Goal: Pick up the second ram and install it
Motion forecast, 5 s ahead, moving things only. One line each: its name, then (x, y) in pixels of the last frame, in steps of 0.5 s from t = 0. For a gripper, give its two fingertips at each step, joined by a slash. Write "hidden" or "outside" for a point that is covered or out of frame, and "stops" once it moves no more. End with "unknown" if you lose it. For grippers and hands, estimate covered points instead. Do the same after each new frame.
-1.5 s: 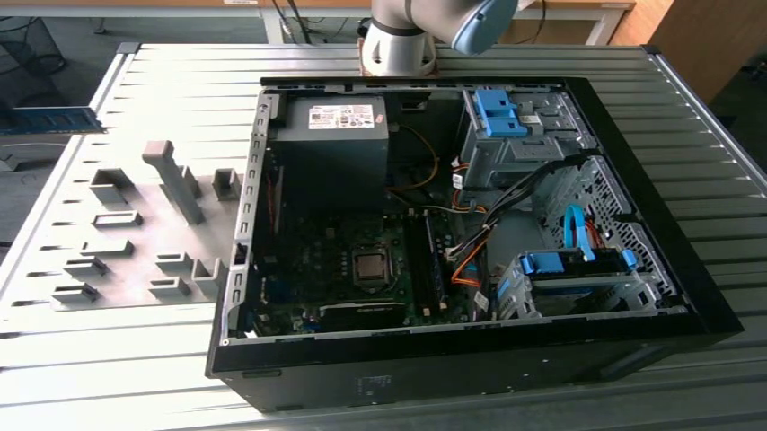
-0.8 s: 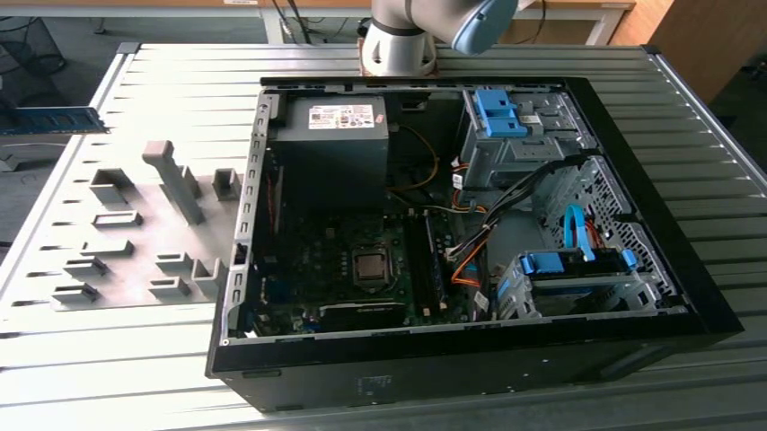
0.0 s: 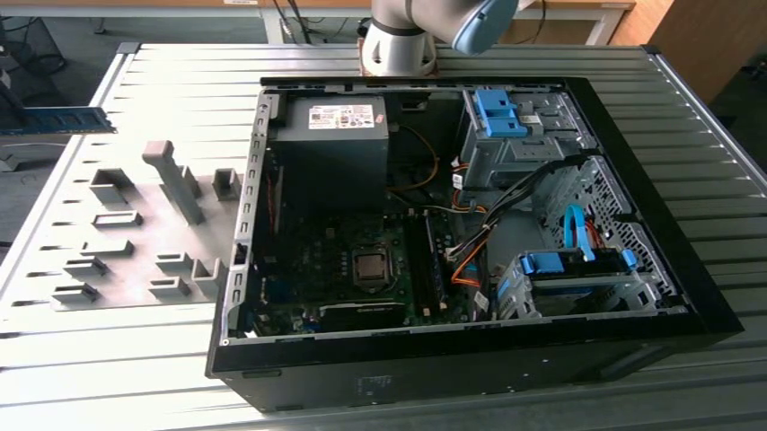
blue RAM stick: (18, 121) (20, 121) (22, 121) (24, 121) (25, 121) (27, 121) (28, 121) (30, 121) (31, 121) (34, 121) (39, 121)
gripper: (25, 129)/(24, 132) (27, 129)/(25, 132) (29, 129)/(27, 132) (30, 129)/(28, 132) (32, 129)/(30, 132) (33, 129)/(31, 132) (34, 129)/(32, 132) (36, 129)/(34, 132) (37, 129)/(36, 132) (39, 129)/(37, 132) (50, 129)/(48, 132)

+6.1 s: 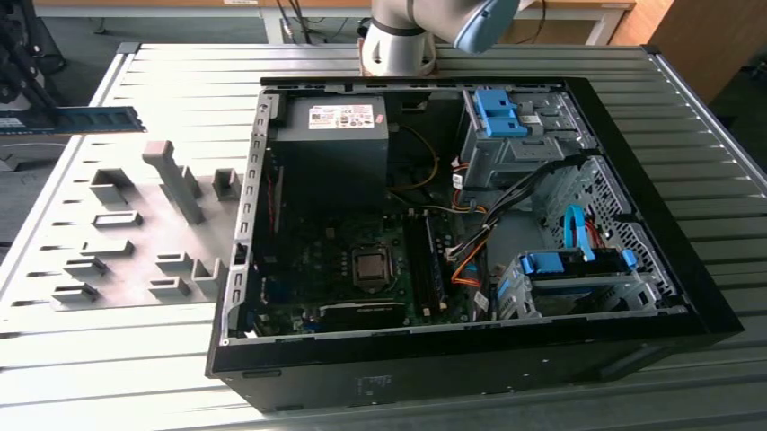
blue RAM stick: (50, 121) (58, 121) (65, 121) (72, 121) (77, 121) (81, 121) (85, 121) (88, 120) (91, 120) (94, 120) (98, 120)
gripper: (58, 129)/(56, 132) (66, 129)/(64, 132) (72, 129)/(71, 132) (78, 129)/(76, 132) (82, 129)/(81, 132) (86, 129)/(85, 132) (89, 129)/(88, 132) (92, 128)/(91, 132) (95, 129)/(94, 132) stops

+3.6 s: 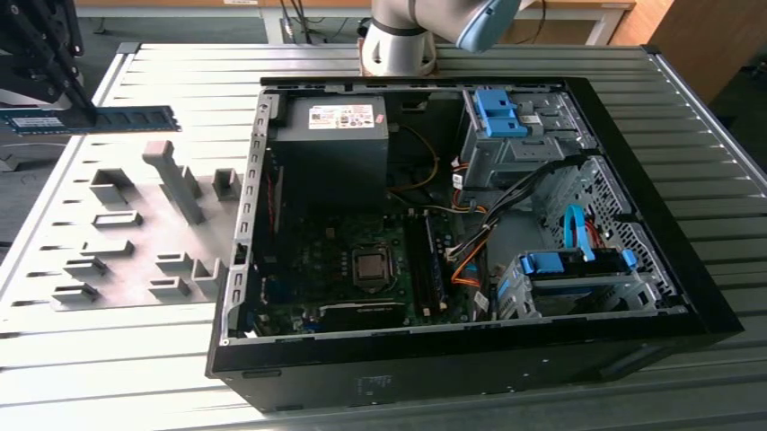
blue RAM stick: (89, 120) (92, 120) (95, 120) (98, 120) (101, 120) (104, 120) (108, 120) (111, 120) (114, 120) stops
gripper: (93, 129)/(92, 132) (96, 128)/(95, 132) (99, 128)/(97, 132) (102, 128)/(100, 132) (105, 128)/(103, 132) (107, 128)/(106, 131) (110, 128)/(109, 131) (113, 128)/(112, 131) (116, 128)/(114, 131) stops

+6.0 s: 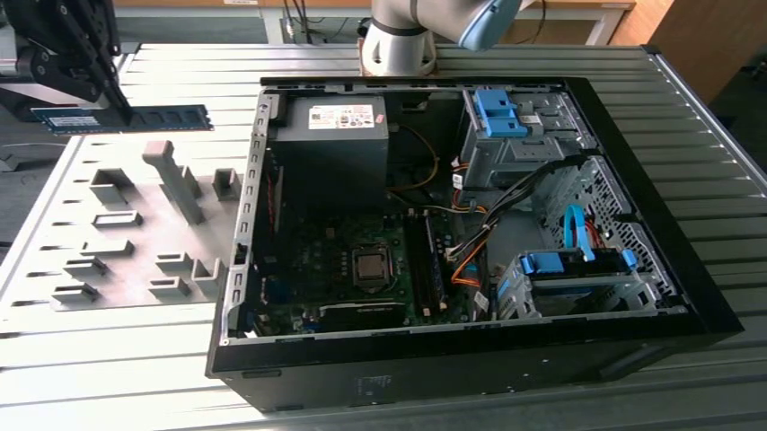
blue RAM stick: (126, 120) (128, 120) (131, 120) (134, 119) (137, 119) (147, 119) (159, 119) (171, 119) (182, 119) (206, 118) (233, 118)
gripper: (127, 128)/(126, 131) (130, 128)/(128, 131) (132, 128)/(131, 131) (135, 128)/(134, 131) (139, 128)/(138, 131) (143, 128)/(142, 131) (147, 128)/(146, 131) (157, 128)/(155, 131) (183, 128)/(183, 131) (211, 128)/(210, 131) (237, 128)/(236, 131)

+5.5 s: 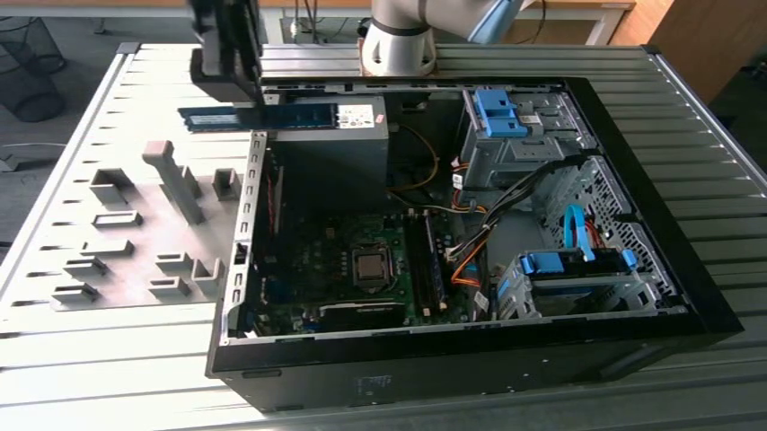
blue RAM stick: (260, 117) (286, 117) (312, 117) (338, 117) (364, 117) (390, 117) (415, 117) (423, 117) stops
gripper: (263, 128)/(263, 131) (289, 128)/(289, 131) (315, 128)/(315, 131) (340, 128)/(340, 131) (365, 128)/(365, 131) (389, 128)/(390, 131) (412, 128)/(413, 131) stops

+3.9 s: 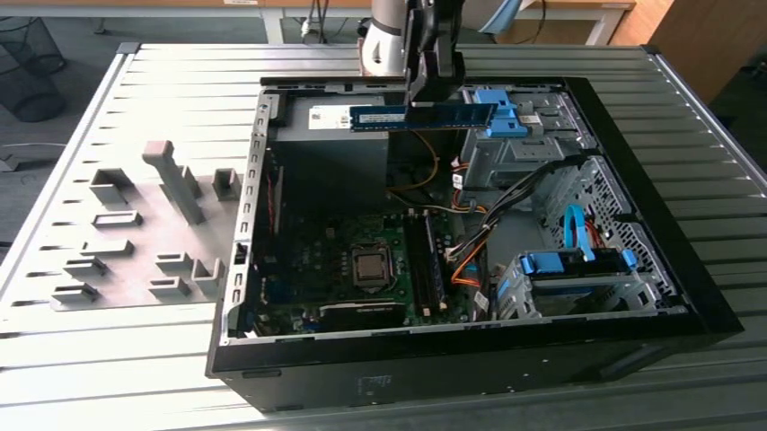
blue RAM stick: (423, 117) (423, 117) (423, 117) (424, 119) (424, 120) (425, 123) (425, 125) (425, 128) (425, 131) (425, 135) (425, 138)

